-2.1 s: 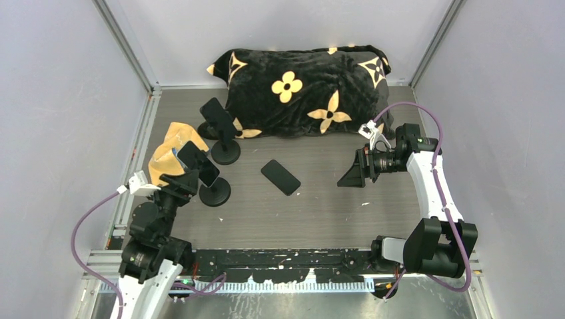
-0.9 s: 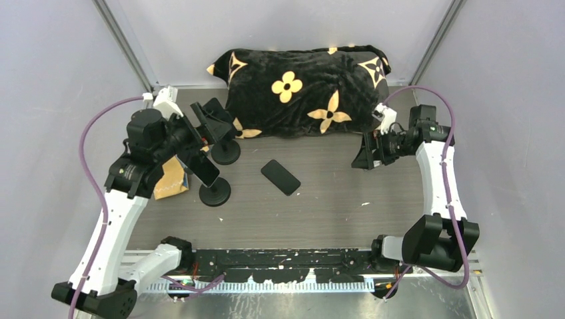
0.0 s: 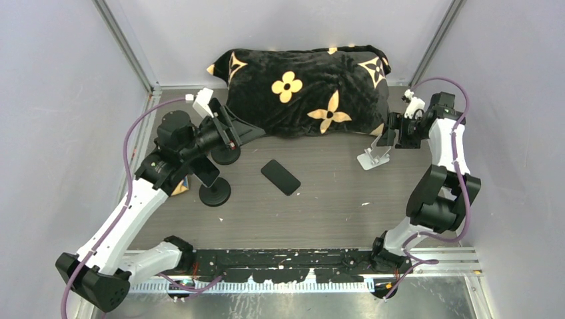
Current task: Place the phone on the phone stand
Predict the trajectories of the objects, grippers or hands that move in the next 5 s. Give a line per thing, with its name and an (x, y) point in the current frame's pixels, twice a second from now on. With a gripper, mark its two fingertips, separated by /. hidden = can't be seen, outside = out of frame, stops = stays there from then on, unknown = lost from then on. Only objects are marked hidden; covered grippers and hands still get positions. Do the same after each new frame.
silver phone stand: (374, 154) (374, 154) (374, 154) (364, 155) (335, 157) (326, 158) stops
left gripper: (226, 107)/(266, 131) (232, 108)/(271, 134) (232, 108)/(271, 134) (234, 109)/(273, 134) (240, 111)/(276, 137) (252, 118)/(284, 145) (280, 130)/(298, 158) (292, 153)/(277, 172) (290, 165)/(260, 181) stops
right gripper: (377, 145)/(388, 115) (384, 149)/(391, 125) (386, 150)/(390, 136) (377, 150)/(381, 139) (349, 148)/(352, 139) (337, 147)/(338, 133) (342, 150)/(346, 127) (344, 167)/(353, 139) (341, 175)/(355, 147) stops

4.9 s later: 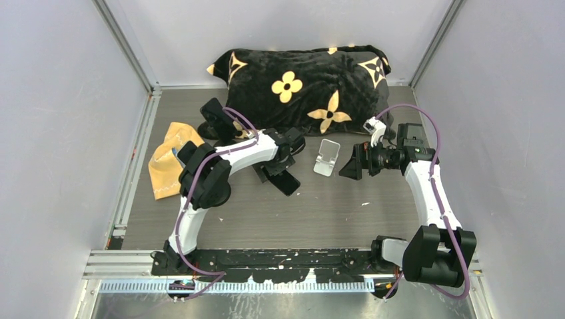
black phone: (281, 177) (281, 180) (291, 186) (304, 191) (312, 193) (311, 190) (313, 182) (328, 164) (335, 150) (330, 143) (328, 140)
left gripper: (290, 167)/(264, 182) (290, 168)/(265, 181) (298, 169)/(284, 185) (308, 170)/(305, 189) (314, 170)/(319, 191) (314, 167)/(319, 189) (309, 164)/(317, 185) (294, 164)/(308, 184) (286, 163)/(303, 183) stops
right gripper: (339, 174)/(354, 146) (334, 171)/(353, 145) (328, 171)/(346, 145) (322, 172)/(337, 146) (315, 176)/(327, 149) (314, 180)/(323, 158) (318, 172)/(324, 162) (333, 154)/(337, 145) (341, 141)/(343, 133) (337, 135)/(338, 127) (335, 133)/(336, 125)

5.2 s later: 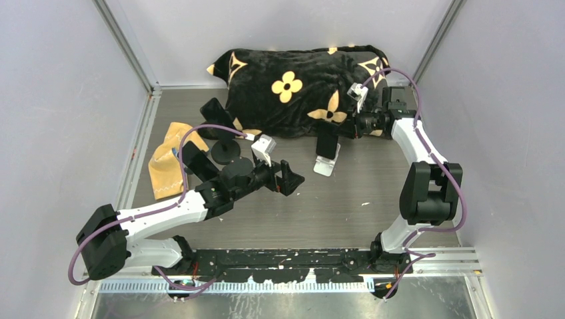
left gripper: (285, 160)/(305, 179) (285, 160)/(305, 179) (285, 160)/(305, 179) (285, 160)/(305, 179) (285, 160)/(305, 179) (286, 160)/(306, 179) (286, 160)/(307, 179) (287, 158)/(308, 178) (275, 133)/(299, 157) (219, 67)/(257, 97) (189, 65)/(237, 93)
right gripper: (335, 133)/(336, 125) (335, 138)/(337, 129) (338, 142)/(339, 131) (337, 140)/(340, 129) (338, 137)/(341, 129) (338, 134)/(341, 127) (337, 134)/(341, 124) (335, 137)/(343, 118) (345, 126)/(358, 103) (379, 93)/(397, 67) (389, 65)/(428, 38)

